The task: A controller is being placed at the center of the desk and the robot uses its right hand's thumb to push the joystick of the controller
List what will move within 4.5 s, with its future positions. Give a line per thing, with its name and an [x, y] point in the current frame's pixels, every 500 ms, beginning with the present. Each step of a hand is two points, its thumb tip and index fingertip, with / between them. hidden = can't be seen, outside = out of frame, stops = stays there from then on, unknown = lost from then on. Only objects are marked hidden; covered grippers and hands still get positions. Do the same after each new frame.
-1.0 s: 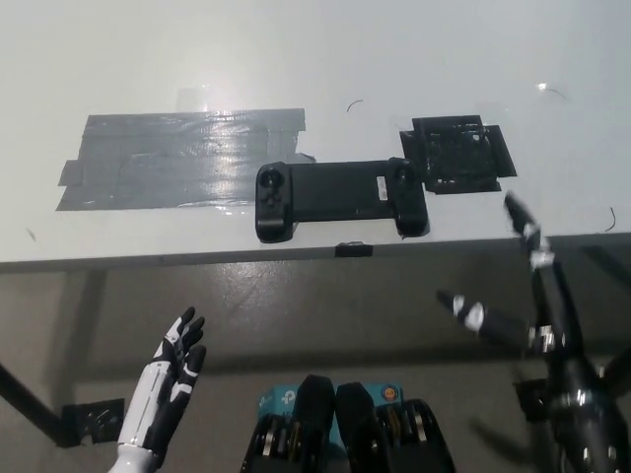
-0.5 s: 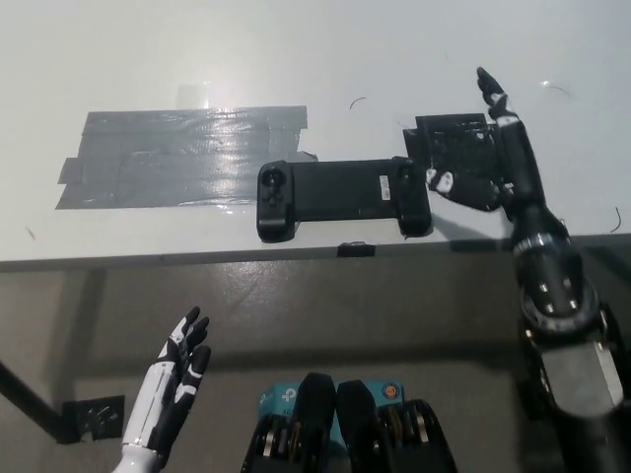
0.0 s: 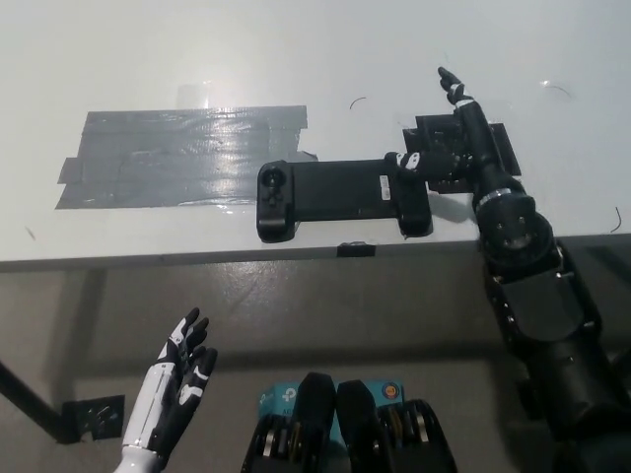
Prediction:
left robot hand: [212, 350]/[196, 309] [214, 345]/[195, 303] [208, 338]/[191, 297] [201, 331]/[188, 290] [198, 330]/[188, 291] [200, 331]/[189, 292] [201, 338]/[191, 299] [203, 351]/[192, 312] [208, 365]/[196, 325] [215, 369]/[198, 326]
right robot hand: [387, 157]/[441, 69] [389, 169]/[439, 101] [395, 166]/[445, 109] [411, 155]/[445, 107] [416, 101]/[470, 37] [432, 160]/[512, 58] [438, 300]/[504, 194] [426, 375]/[476, 287] [418, 397]/[458, 310] [415, 403]/[454, 312]

